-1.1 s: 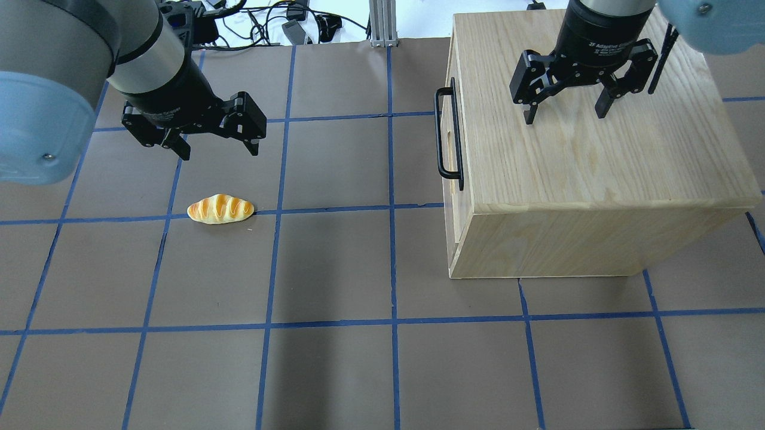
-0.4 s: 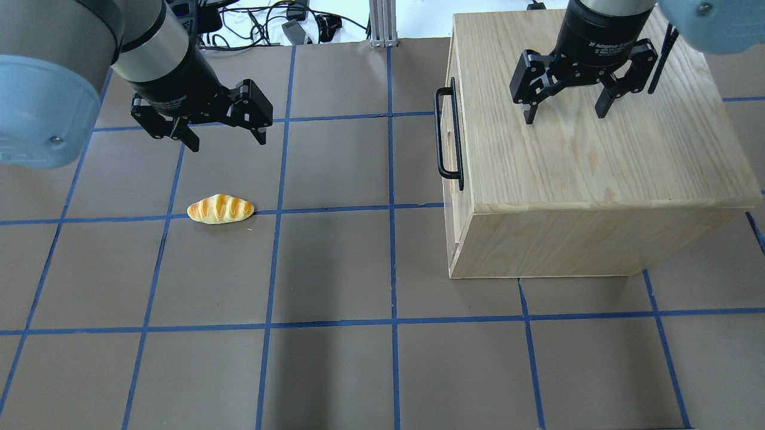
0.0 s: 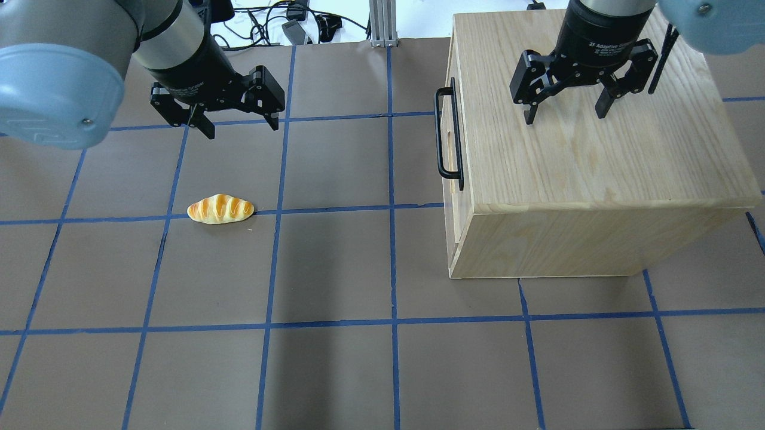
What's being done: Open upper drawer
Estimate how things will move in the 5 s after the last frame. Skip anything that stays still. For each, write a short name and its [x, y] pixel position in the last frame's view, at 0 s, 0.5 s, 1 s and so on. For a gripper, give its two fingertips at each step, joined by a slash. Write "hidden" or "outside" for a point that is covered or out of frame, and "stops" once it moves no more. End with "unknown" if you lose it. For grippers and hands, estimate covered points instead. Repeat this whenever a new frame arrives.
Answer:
robot's left gripper: [215, 134]/[274, 126] [227, 120]/[284, 109] [311, 105]/[361, 84] [361, 108]/[410, 83] [384, 122]/[432, 99] [394, 133]/[442, 113] [398, 138]/[446, 119] [398, 139]/[446, 121] [397, 140]/[445, 123] [395, 145]/[443, 130] [385, 142]/[433, 131]

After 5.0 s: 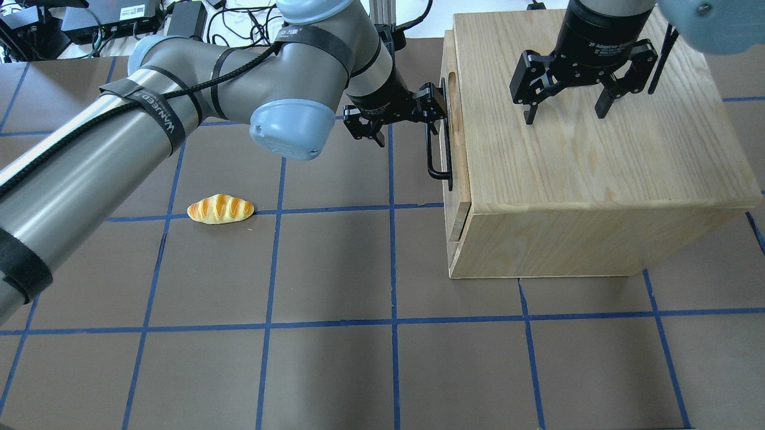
wooden drawer with black handle: [556, 131] [536, 132] [519, 133] [505, 133] [490, 133] [475, 134] [469, 134] [449, 134] stops
robot's left gripper: [384, 142]/[433, 131] [365, 139]/[413, 129] [345, 130]/[392, 119] [332, 124]/[379, 114] [325, 128]/[370, 119] [309, 125]/[354, 116] [296, 124]/[341, 116] [259, 124]/[309, 118] [197, 130]/[255, 127] [142, 134]/[207, 136] [147, 132]/[211, 132]

